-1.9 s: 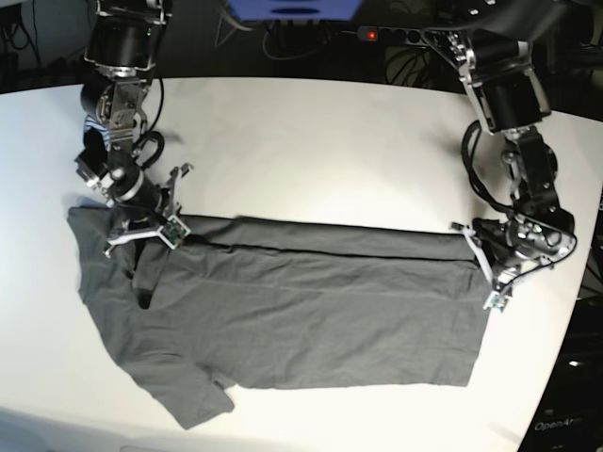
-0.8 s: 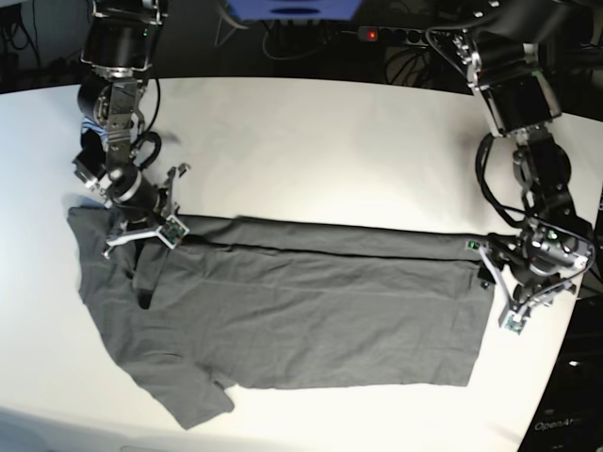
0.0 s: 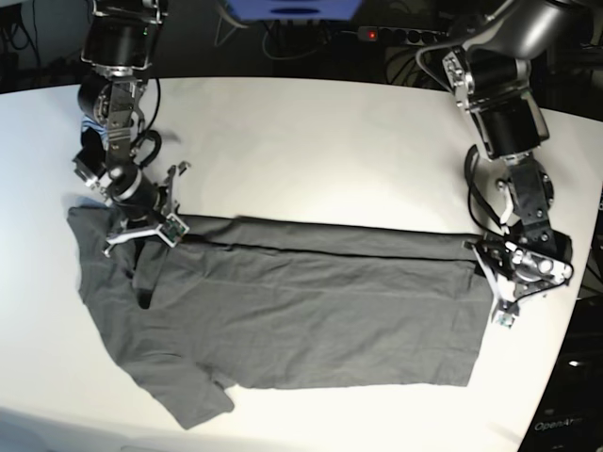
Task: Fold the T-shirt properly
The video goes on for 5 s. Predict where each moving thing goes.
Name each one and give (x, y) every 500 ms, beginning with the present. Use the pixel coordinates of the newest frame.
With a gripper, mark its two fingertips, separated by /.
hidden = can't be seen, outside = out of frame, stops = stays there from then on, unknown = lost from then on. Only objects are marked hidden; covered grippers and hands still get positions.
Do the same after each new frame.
robot's left gripper: (513, 276)/(488, 266) (512, 271)/(488, 263) (506, 277)/(481, 269) (498, 273)/(473, 267) (499, 269)/(475, 264) (497, 269)/(473, 264) (492, 270)/(489, 269) (493, 281)/(490, 281) (488, 290)/(485, 290) (490, 316)/(486, 316) (488, 326)/(485, 326)
robot's right gripper: (175, 243)/(173, 245) (175, 242)/(173, 244) (175, 242)/(173, 244) (175, 242)/(173, 244) (175, 242)/(173, 244) (175, 237)/(173, 239) (176, 236)/(174, 238) (175, 233)/(173, 235) (169, 275)/(167, 277) (184, 301)/(182, 303) (190, 321)/(188, 323)

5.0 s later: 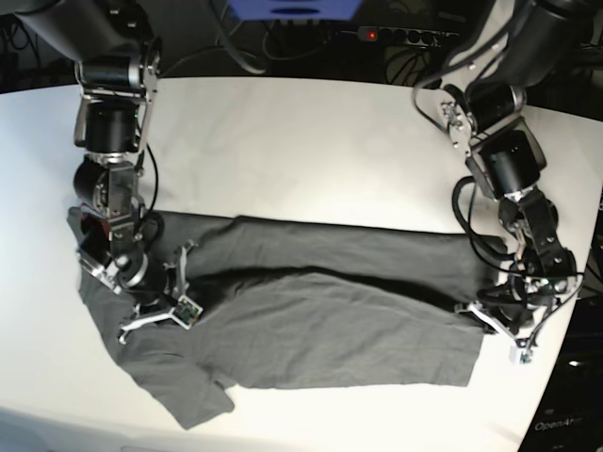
robot's left gripper: (488, 326)/(485, 326) (506, 317)/(503, 318) (481, 307)/(478, 307) (489, 310)/(474, 311) (503, 334)/(488, 334) (505, 313)/(489, 312) (504, 310)/(488, 310) (507, 308)/(491, 308) (504, 310)/(487, 309) (494, 300)/(485, 299) (473, 275)/(466, 274)
robot's right gripper: (190, 321)/(188, 323) (187, 337)/(185, 339) (194, 337)/(193, 339) (191, 329)/(173, 348) (178, 333)/(159, 352) (178, 320)/(177, 320) (207, 305)/(206, 306) (159, 348)/(158, 349) (128, 286)/(128, 286) (135, 258)/(134, 259) (138, 257)/(137, 257)

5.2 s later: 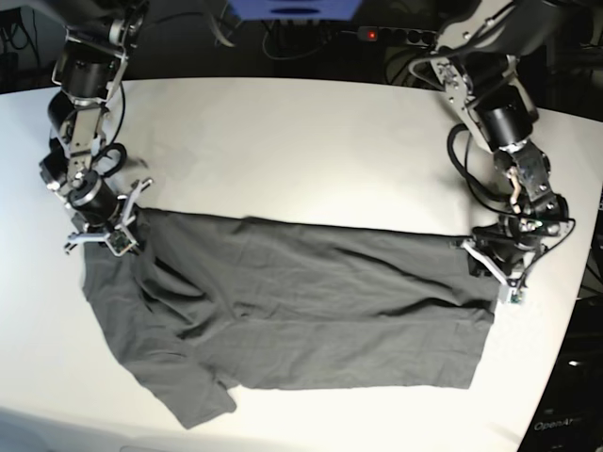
dark grey T-shirt: (274, 303) (271, 298) (269, 287) (275, 260) (282, 234) (282, 225) stops
robot's left gripper: (475, 269)/(467, 268) (492, 252)/(484, 251) (492, 235)/(485, 234) (504, 203)/(496, 201) (515, 160)/(507, 158) (513, 153)/(505, 151) (513, 153)/(505, 151) (513, 153)/(505, 151) (513, 153)/(505, 151) (514, 154)/(506, 152) (522, 166)/(514, 163)
robot's right gripper: (138, 249)/(137, 249) (128, 229)/(127, 229) (123, 207)/(122, 208) (124, 183)/(123, 183) (119, 150)/(119, 151) (114, 131)/(113, 131) (112, 149)/(112, 150) (106, 156)/(105, 157) (87, 181)/(86, 182) (96, 178)/(94, 179) (108, 169)/(77, 182)

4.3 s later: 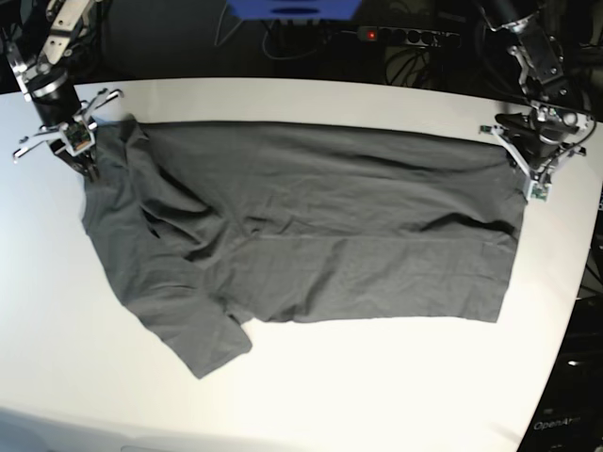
robot's left gripper: (513, 153)/(505, 151) (516, 148)/(508, 146) (528, 181)/(515, 177) (569, 250)/(546, 245) (554, 292)/(532, 289) (535, 298)/(514, 295) (519, 313)/(481, 310) (515, 303)/(476, 306) (521, 304)/(482, 312) (510, 303)/(472, 313) (510, 302)/(474, 312)
robot's right gripper: (88, 180)/(87, 181) (103, 173)/(79, 183) (113, 166)/(82, 178) (113, 167)/(82, 179) (109, 160)/(78, 171) stops

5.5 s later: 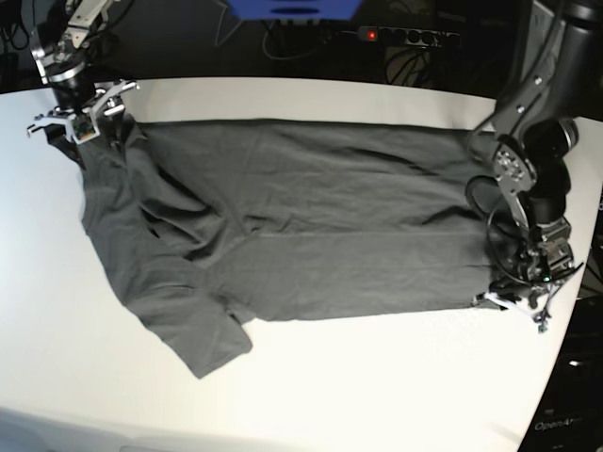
robot's left gripper: (506, 298)/(494, 302) (509, 295)/(502, 297) (501, 297)/(497, 298) (494, 298)/(491, 298) (493, 296)/(489, 296) (493, 295)/(489, 295) (493, 294)/(489, 293) (494, 291)/(490, 290) (495, 287)/(491, 286) (494, 287)/(491, 286) (494, 279)/(490, 279)
robot's right gripper: (110, 155)/(80, 166) (110, 156)/(80, 167) (110, 156)/(80, 167) (106, 185)/(76, 195) (95, 295)/(65, 304) (133, 343)/(106, 351) (138, 338)/(114, 340) (146, 306)/(122, 308) (143, 302)/(120, 303) (133, 300)/(130, 300) (133, 300)/(131, 300)

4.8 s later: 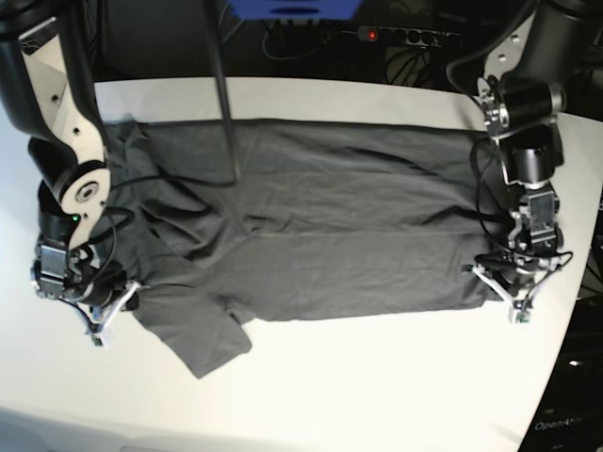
robot's left gripper: (493, 286)/(490, 285) (497, 285)/(493, 285) (491, 295)/(487, 295) (487, 296)/(483, 296) (496, 289)/(492, 289) (515, 290)/(510, 289) (510, 301)/(506, 301) (492, 333)/(469, 332) (485, 330)/(462, 331) (490, 307)/(466, 309) (476, 307)/(452, 310)
robot's right gripper: (133, 300)/(130, 300) (133, 303)/(131, 303) (106, 306)/(104, 306) (101, 283)/(98, 283) (97, 282)/(94, 284) (82, 285)/(79, 287) (85, 281)/(82, 283) (86, 282)/(83, 284) stops

